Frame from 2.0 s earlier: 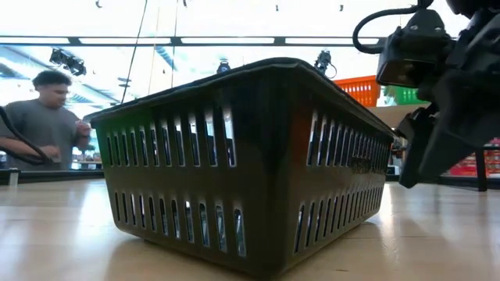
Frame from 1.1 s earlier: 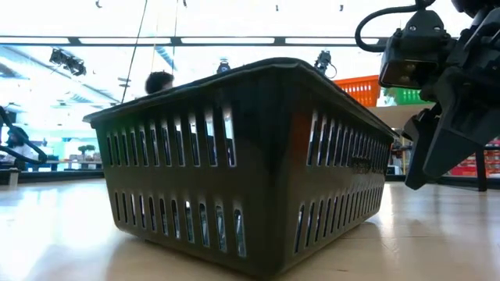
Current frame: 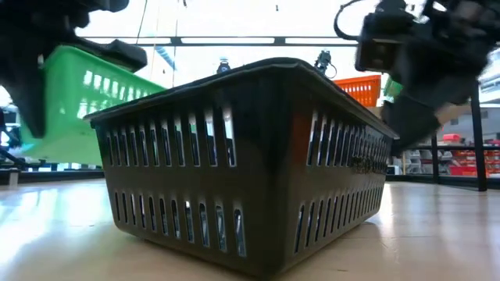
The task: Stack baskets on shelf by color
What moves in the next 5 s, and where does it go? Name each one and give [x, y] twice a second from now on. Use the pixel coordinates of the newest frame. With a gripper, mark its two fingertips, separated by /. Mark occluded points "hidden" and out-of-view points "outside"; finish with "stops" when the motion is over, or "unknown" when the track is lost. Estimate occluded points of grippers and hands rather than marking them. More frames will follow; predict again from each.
green slotted basket: [92, 111] [145, 125] [193, 119] [219, 112] [234, 106] [262, 73] [312, 29] [357, 13] [391, 16] [422, 23] [423, 34]
robot's left gripper: [42, 136]/[42, 136] [81, 157]/[81, 157] [148, 143]/[148, 143] [162, 144]/[162, 144] [168, 136]/[167, 137] [208, 51]/[189, 52] outside outside [214, 56]/[209, 52] [217, 63]/[213, 60] [217, 56]/[212, 52]
robot's right gripper: [383, 139]/[375, 161] [285, 62]/[292, 85] [280, 81]/[289, 99] [266, 99]/[277, 117] [265, 125]/[272, 134] [271, 128]/[271, 128] [308, 67]/[308, 67] [346, 10]/[346, 10] [389, 28]/[389, 28] [420, 22]/[420, 22] [419, 31]/[419, 31]

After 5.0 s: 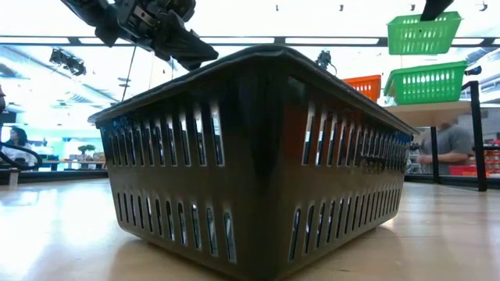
green slotted basket: [423, 34] [422, 49] [429, 67] [434, 78] [434, 78] [434, 78] [434, 78] [430, 79] [424, 82] stops
robot's left gripper: [217, 56]/[212, 52] [211, 59]/[208, 56] [208, 60]/[206, 58] [206, 61]/[204, 59] [199, 71]/[197, 69] [197, 68]/[195, 66] [181, 69]/[178, 67] [169, 63]/[167, 61] [170, 64]/[168, 62] [168, 61]/[163, 58] [169, 62]/[164, 59]
robot's right gripper: [419, 31]/[419, 31] [415, 45]/[415, 45] [422, 61]/[422, 61] [426, 58]/[425, 57] [424, 34]/[423, 46] [428, 3]/[421, 24] [449, 30]/[440, 44] [458, 76]/[450, 80] [435, 82]/[431, 82] [445, 54]/[442, 64] outside

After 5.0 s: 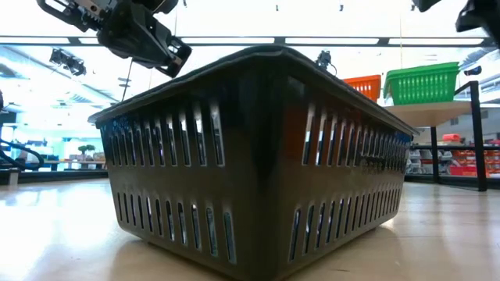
orange slotted basket: hidden hidden hidden hidden hidden hidden hidden [462, 172] [462, 172] [432, 124] [395, 65]
robot's left gripper: [169, 62]/[164, 59] [175, 54]/[170, 51] [160, 47]/[154, 44] [140, 46]/[135, 43] [137, 46]/[133, 43] [146, 51]/[142, 48] [121, 37]/[117, 34] [119, 34]/[113, 30] [116, 31]/[110, 27] stops
robot's right gripper: outside outside outside outside outside outside/[498, 145] [443, 142]/[431, 132] outside outside outside [490, 120]/[489, 120]

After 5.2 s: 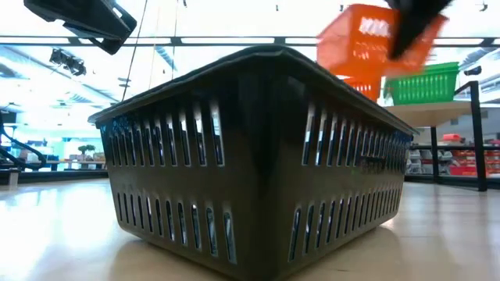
black slotted basket: [255, 158] [255, 158] [255, 158] [255, 158] [255, 158] [255, 158] [255, 158] [255, 158] [255, 158] [254, 147] [296, 27]
orange slotted basket: [380, 41] [352, 38] [338, 48] [345, 66] [349, 77] [351, 86] stops
robot's left gripper: [125, 34]/[122, 32] [123, 92]/[120, 91] [154, 68]/[152, 66] [171, 53]/[170, 51] [165, 45]/[164, 43] [157, 50]/[154, 48] [156, 36]/[125, 10] [183, 20]/outside [160, 126]/[43, 118] [184, 165]/[174, 169] [277, 25]/[277, 25]
robot's right gripper: [398, 64]/[398, 64] [332, 23]/[332, 24] [336, 55]/[336, 55] [345, 73]/[345, 73] [352, 80]/[352, 81] [358, 55]/[360, 60] [381, 29]/[380, 38] [498, 95]/[486, 99] outside outside outside

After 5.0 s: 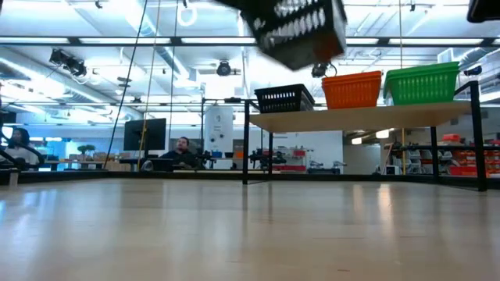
black slotted basket: [296, 27] [289, 39] [282, 71] [282, 79] [285, 76] [285, 76] [285, 76] [285, 80] [286, 84] [286, 89] [286, 95]
robot's left gripper: [277, 25]/[277, 25] [279, 29]/[279, 29] [270, 72]/[270, 72] [272, 80]/[272, 80] [274, 78]/[274, 78] stops
robot's right gripper: outside [448, 108]/[436, 118] [410, 103]/[399, 108] [391, 109]/[384, 111] [395, 109]/[387, 112] [395, 109]/[387, 112] [394, 109]/[389, 114] [391, 103]/[386, 111] stops

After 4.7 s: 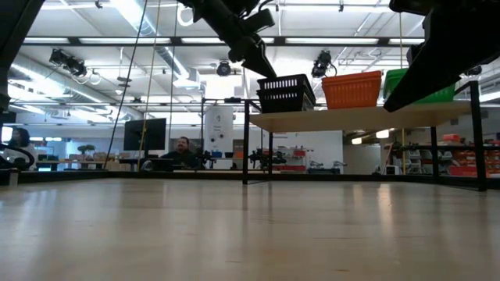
robot's left gripper: [275, 77]/[274, 78] [275, 80]/[274, 81] [264, 52]/[264, 52] [245, 55]/[245, 54] [236, 73]/[235, 72] [217, 84]/[217, 83] [215, 92]/[215, 91] stops
robot's right gripper: [391, 104]/[386, 111] [393, 104]/[388, 112] [377, 84]/[376, 92] [363, 41]/[367, 44] [365, 58]/[370, 57] [360, 72]/[367, 71] [342, 93]/[348, 92] [335, 108]/[342, 107] [325, 105]/[332, 106] [341, 110]/[349, 110] [337, 109]/[346, 110]

